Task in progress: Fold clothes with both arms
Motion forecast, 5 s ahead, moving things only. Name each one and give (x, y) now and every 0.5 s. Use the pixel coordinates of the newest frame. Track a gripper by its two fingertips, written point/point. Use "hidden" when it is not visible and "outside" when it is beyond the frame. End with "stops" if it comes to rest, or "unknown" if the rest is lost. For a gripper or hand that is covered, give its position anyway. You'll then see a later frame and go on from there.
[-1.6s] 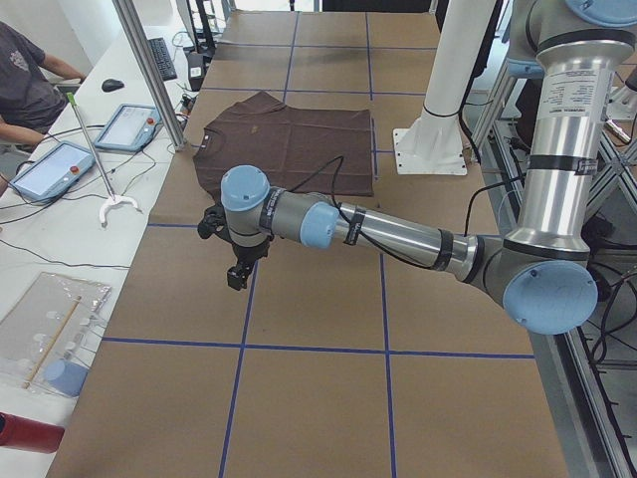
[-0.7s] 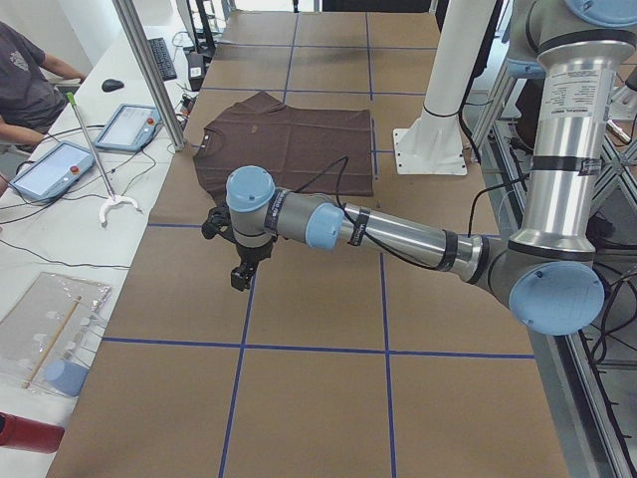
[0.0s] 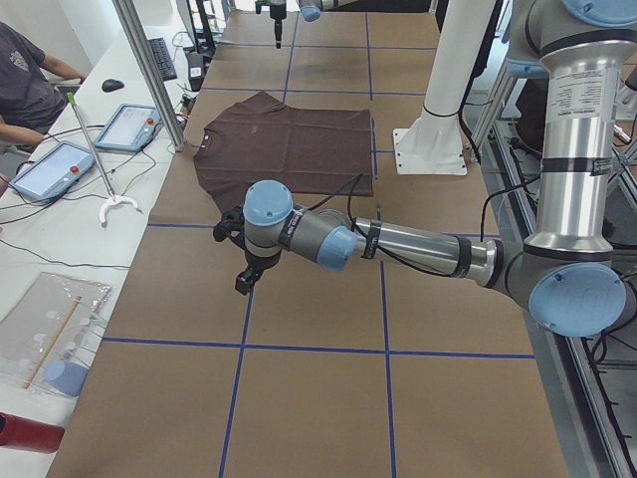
robot's left gripper: (248, 289)/(271, 262) (249, 288)/(271, 261) (249, 287)/(271, 261) (249, 287)/(272, 261) (248, 287)/(271, 261) (247, 284)/(270, 258) (247, 280)/(270, 254) (239, 268)/(259, 242) (234, 227)/(245, 203) (231, 219)/(234, 198) (226, 221)/(229, 204)
robot's right gripper: (281, 48)/(281, 42) (260, 83)/(265, 75) (256, 95)/(263, 87) (258, 96)/(263, 89) (261, 95)/(263, 92) (260, 94)/(260, 94) (251, 110)/(251, 110) (245, 124)/(248, 121) (242, 114)/(250, 105) (256, 85)/(264, 79) (263, 78)/(271, 73)

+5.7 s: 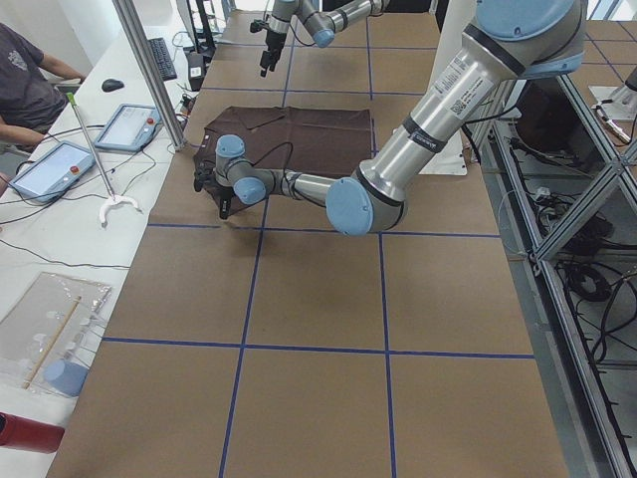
robot's left gripper: (224, 219)/(226, 206) (225, 219)/(227, 209) (226, 210)/(226, 210) (226, 181)/(226, 181) (241, 161)/(241, 161) (241, 157)/(241, 157) (254, 149)/(253, 136) (281, 149)/(281, 134) (288, 152)/(288, 137) stops
robot's right gripper: (264, 78)/(272, 73) (264, 79)/(272, 74) (264, 79)/(272, 74) (264, 79)/(272, 74) (264, 80)/(272, 74) (264, 81)/(272, 75) (278, 88)/(286, 83) (324, 95)/(334, 89) (356, 108)/(365, 101) (363, 115)/(371, 107) (366, 114)/(372, 108)

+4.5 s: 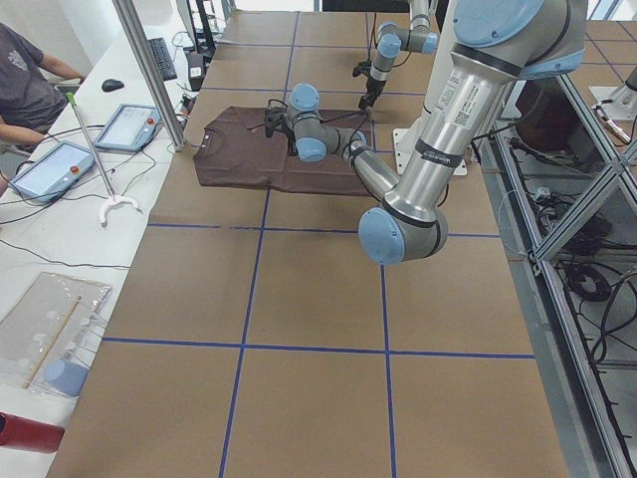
robot's left gripper: (290, 154)/(289, 138) (290, 153)/(289, 138) (291, 151)/(291, 136) (331, 166)/(328, 151) (359, 185)/(355, 172) (369, 196)/(365, 184) (371, 198)/(368, 188) (370, 197)/(369, 193) (370, 198)/(369, 194) (371, 191)/(371, 191) (394, 167)/(394, 167)
robot's right gripper: (363, 115)/(371, 107) (366, 114)/(372, 108) (370, 111)/(371, 111) (372, 109)/(373, 109) (371, 109)/(372, 109) (371, 109)/(371, 108) (371, 109)/(371, 108) (371, 108)/(371, 108) (371, 108)/(371, 108) (371, 108)/(371, 108) (374, 99)/(374, 99)

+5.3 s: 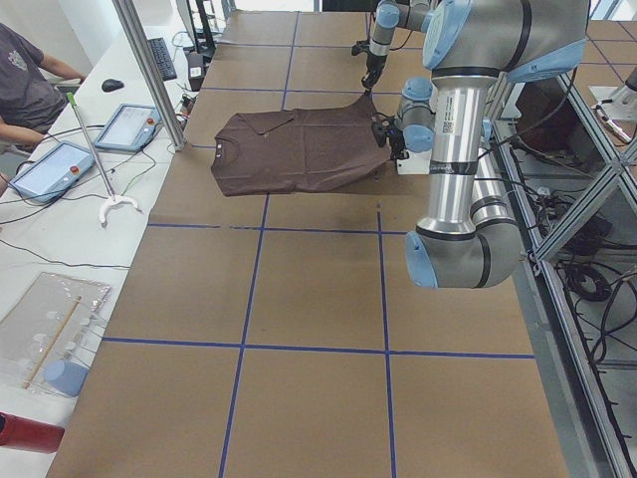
dark brown T-shirt: (300, 149) (283, 151) (268, 152) stops
robot's left gripper: (390, 159)/(390, 159) (320, 163)/(320, 163) (262, 181)/(262, 181) (237, 185)/(237, 185) (229, 188)/(229, 188) (227, 191)/(227, 184) stops
robot's right gripper: (366, 95)/(367, 95) (316, 96)/(317, 96) (268, 100)/(268, 100) (253, 107)/(253, 107) (250, 109)/(250, 109) (249, 109)/(254, 106) (281, 111)/(290, 106) (300, 111)/(309, 106) (301, 114)/(310, 109) (303, 115)/(308, 112) (305, 113)/(305, 112)

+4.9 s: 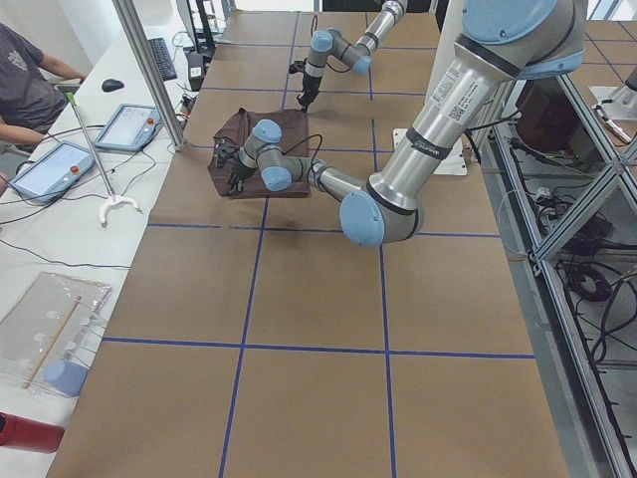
dark brown T-shirt: (261, 154) (286, 147) (310, 139) (328, 133) (328, 133) (328, 133) (328, 133) (328, 133) (306, 145) (280, 157) (277, 160)
robot's left gripper: (229, 195)/(229, 184) (241, 187)/(242, 175) (277, 173)/(276, 161) (308, 173)/(305, 161) (327, 183)/(323, 171) (329, 185)/(326, 174) (328, 181)/(327, 178) (324, 176)/(324, 176) (277, 178)/(277, 177) (215, 169)/(215, 169) (214, 172)/(213, 164)
robot's right gripper: (305, 113)/(305, 113) (329, 102)/(330, 102) (385, 99)/(385, 98) (380, 99)/(384, 94) (354, 91)/(363, 85) (349, 92)/(359, 86) (349, 92)/(359, 86) (348, 92)/(358, 86) (339, 96)/(350, 91) (328, 101)/(338, 98) (322, 120)/(334, 116)

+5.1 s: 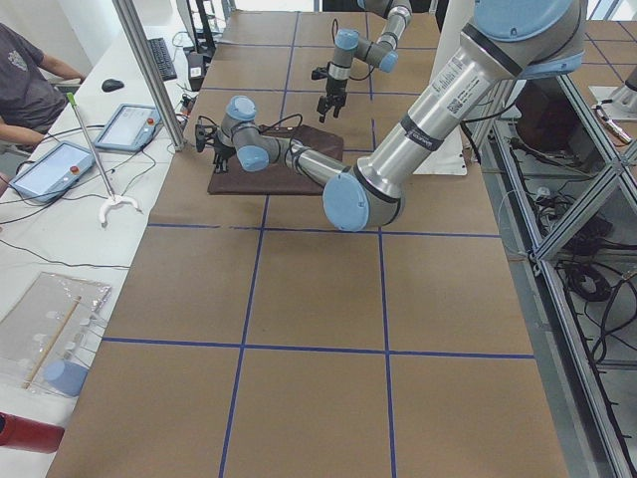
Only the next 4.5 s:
dark brown T-shirt: (277, 160) (277, 160) (277, 160) (277, 160) (277, 160) (277, 160) (279, 159) (283, 159) (287, 158) (292, 157)
robot's left gripper: (216, 173)/(215, 164) (220, 175)/(219, 166) (220, 175)/(219, 166) (220, 174)/(220, 165) (221, 174)/(220, 165) (221, 173)/(221, 165) (224, 172)/(224, 163) (252, 170)/(250, 160) (331, 174)/(326, 162) (357, 181)/(351, 169)
robot's right gripper: (322, 123)/(335, 118) (335, 138)/(348, 132) (338, 142)/(349, 137) (339, 142)/(347, 138) (334, 142)/(341, 139) (336, 142)/(337, 141) (337, 138)/(337, 138) (339, 133)/(340, 132) (345, 130)/(346, 130) (347, 130)/(347, 130)

